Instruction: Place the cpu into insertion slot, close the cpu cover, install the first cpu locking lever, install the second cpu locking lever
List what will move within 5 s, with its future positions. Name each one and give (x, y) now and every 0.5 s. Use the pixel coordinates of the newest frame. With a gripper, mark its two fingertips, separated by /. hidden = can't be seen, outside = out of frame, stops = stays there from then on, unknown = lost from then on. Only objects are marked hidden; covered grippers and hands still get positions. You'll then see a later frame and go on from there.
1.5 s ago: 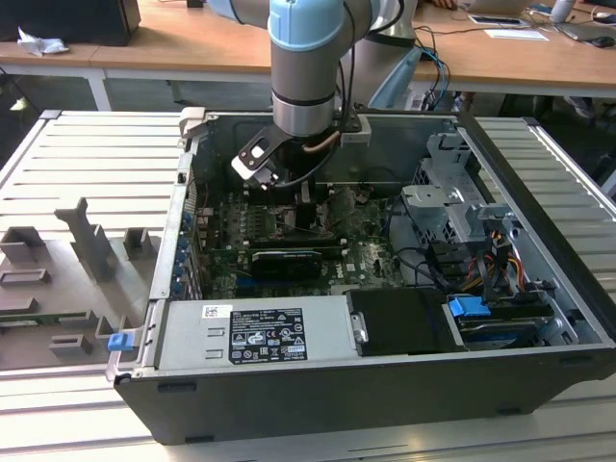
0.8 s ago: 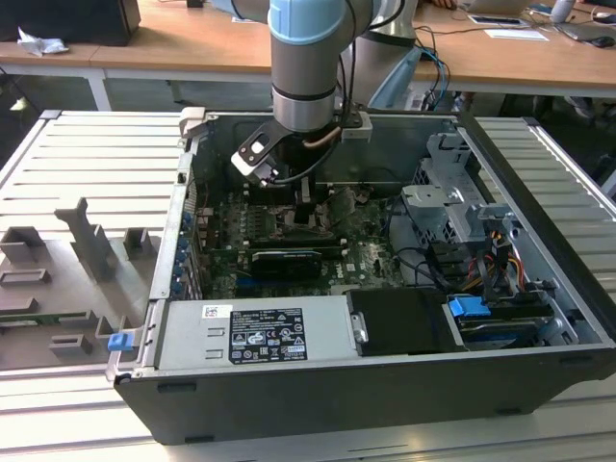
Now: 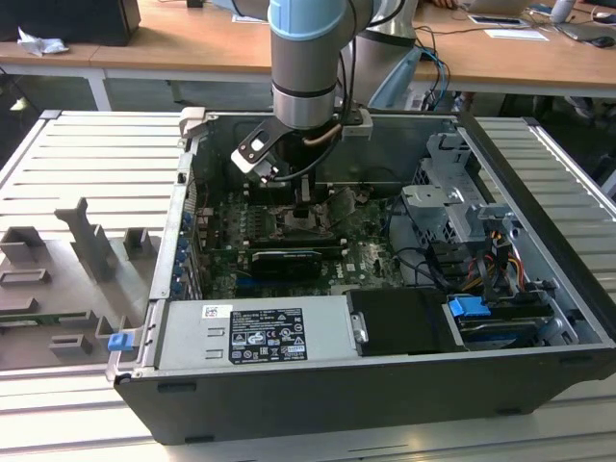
gripper: (301, 217)/(301, 217) (302, 215)/(302, 215) (302, 212)/(302, 212) (302, 210)/(302, 210) (302, 205)/(302, 205) (303, 202)/(303, 202) (311, 202)/(311, 202) (311, 199)/(311, 198) (321, 197)/(321, 197) (332, 194)/(332, 194) (346, 194)/(346, 193)

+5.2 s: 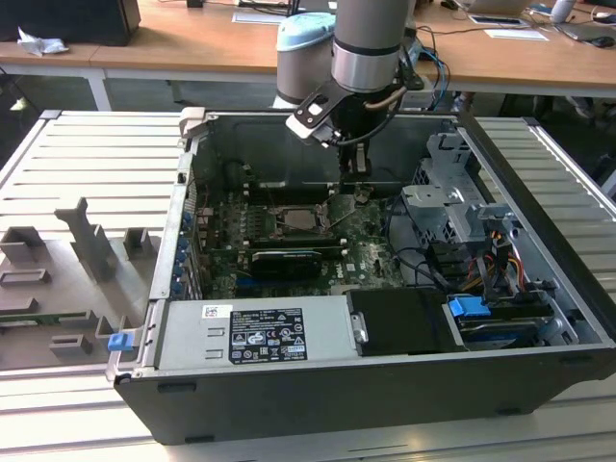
metal CPU socket cover: (339, 207) (339, 207) (339, 207) (339, 207) (338, 207) (335, 206) (326, 204) (312, 212) (300, 220) stops
gripper: (350, 193)/(349, 193) (357, 194)/(357, 194) (362, 195)/(362, 195) (366, 197)/(366, 197) (364, 200)/(364, 200) (358, 201)/(358, 200) (340, 201)/(340, 201) (328, 201)/(328, 201) (320, 202)/(320, 201) (318, 202)/(318, 202) (315, 204)/(315, 204)

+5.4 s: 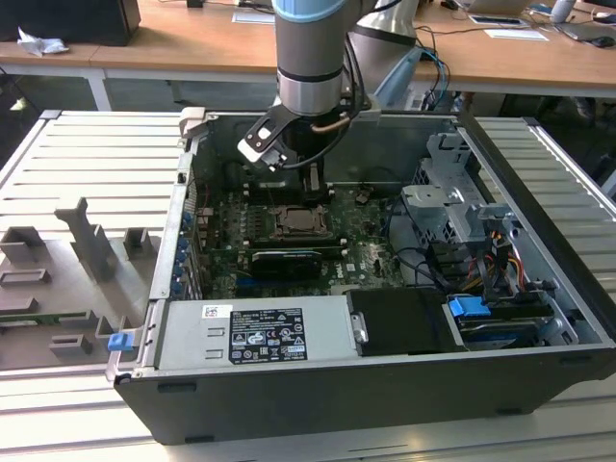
gripper: (310, 209)/(309, 209) (306, 212)/(306, 212) (304, 213)/(303, 213) (302, 214)/(302, 214) (301, 213)/(301, 213) (301, 209)/(301, 208) (302, 191)/(302, 191) (302, 184)/(302, 184) stops

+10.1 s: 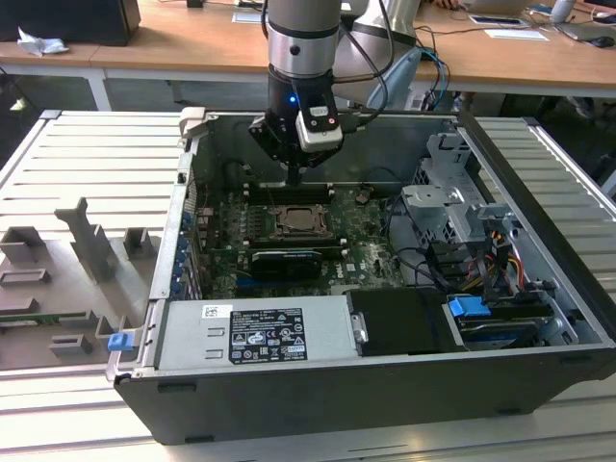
gripper: (294, 185)/(294, 184) (294, 184)/(294, 184) (294, 184)/(293, 184) (293, 185)/(293, 185) (293, 185)/(293, 185) (290, 185)/(290, 185) (280, 187)/(280, 187) (274, 188)/(273, 188) (265, 189)/(264, 189) (258, 189)/(258, 190) (256, 188)/(256, 188)

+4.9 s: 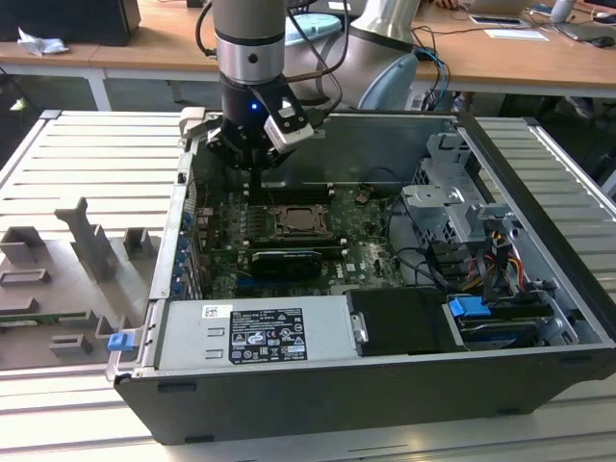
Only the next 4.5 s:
thin metal locking lever: (270, 196) (270, 196) (270, 196) (270, 196) (270, 196) (271, 196) (273, 194) (276, 193) (283, 194) (295, 197)
gripper: (256, 189)/(256, 189) (256, 186)/(255, 186) (256, 186)/(255, 186) (256, 185)/(255, 185) (257, 185)/(256, 185) (260, 185)/(259, 185) (265, 185)/(265, 185) (271, 185)/(270, 185) (277, 185)/(276, 185) (283, 185)/(283, 185)

